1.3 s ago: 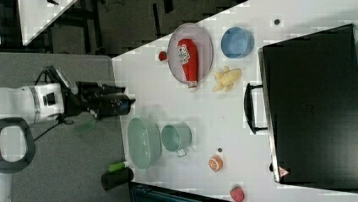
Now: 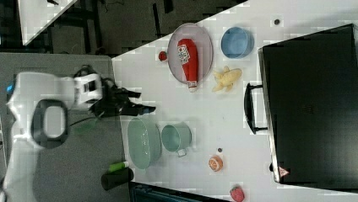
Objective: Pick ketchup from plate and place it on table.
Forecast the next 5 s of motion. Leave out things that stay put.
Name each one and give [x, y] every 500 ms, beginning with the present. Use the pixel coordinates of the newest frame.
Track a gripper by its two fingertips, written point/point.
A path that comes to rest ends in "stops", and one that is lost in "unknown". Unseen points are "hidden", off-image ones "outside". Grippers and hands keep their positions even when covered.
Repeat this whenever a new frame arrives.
red ketchup bottle: [189, 62] [189, 62] [189, 62] [189, 62] [189, 62] [189, 62] [178, 62] [158, 61] [144, 64] [163, 86] [180, 105]
black two-finger robot gripper: [140, 95]/[156, 109] [160, 88]/[170, 94] [176, 81]/[183, 82] [189, 72]/[196, 74] [192, 68]/[198, 70] [192, 65]/[198, 66] [181, 64]/[187, 64] [162, 64]/[168, 65] [148, 68]/[154, 69] [165, 91]/[172, 93] [180, 110]/[188, 112]

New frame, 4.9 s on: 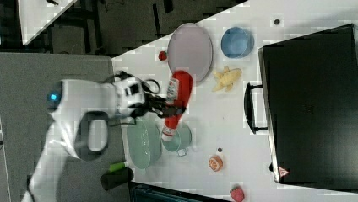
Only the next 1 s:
red ketchup bottle: [177, 103] [189, 109] [201, 115]
black two-finger robot gripper: [177, 109]/[185, 111] [190, 115]/[197, 117] [202, 121]/[209, 122]

